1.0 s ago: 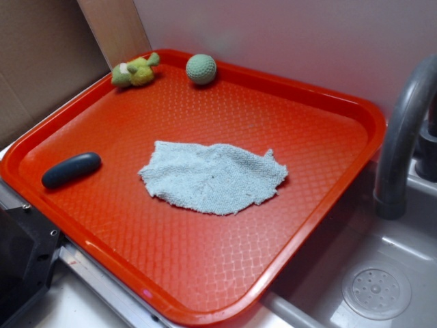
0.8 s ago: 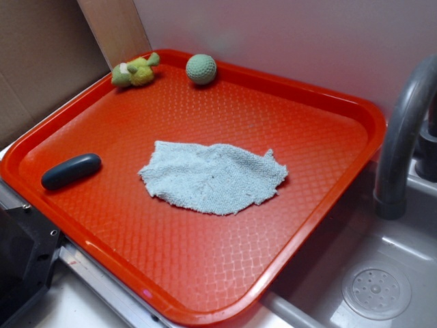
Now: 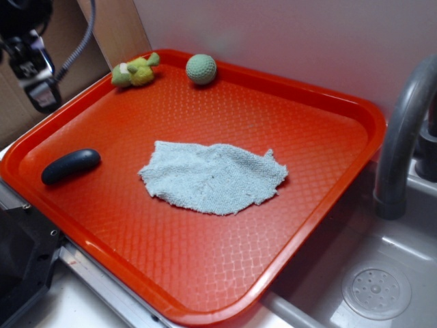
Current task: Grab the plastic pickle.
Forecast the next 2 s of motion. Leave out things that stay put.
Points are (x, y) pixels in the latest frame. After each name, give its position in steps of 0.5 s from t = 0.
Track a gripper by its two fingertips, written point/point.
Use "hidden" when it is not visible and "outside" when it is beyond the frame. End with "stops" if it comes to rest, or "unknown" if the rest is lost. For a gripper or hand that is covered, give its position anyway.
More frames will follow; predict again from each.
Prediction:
dark green plastic pickle: (71, 166) (69, 164) (73, 167) (69, 149) (63, 66)
robot's right gripper: (62, 80)/(69, 103) (65, 138)/(80, 165) (76, 157)/(88, 179) (73, 140)/(81, 153) (71, 48)/(88, 55)

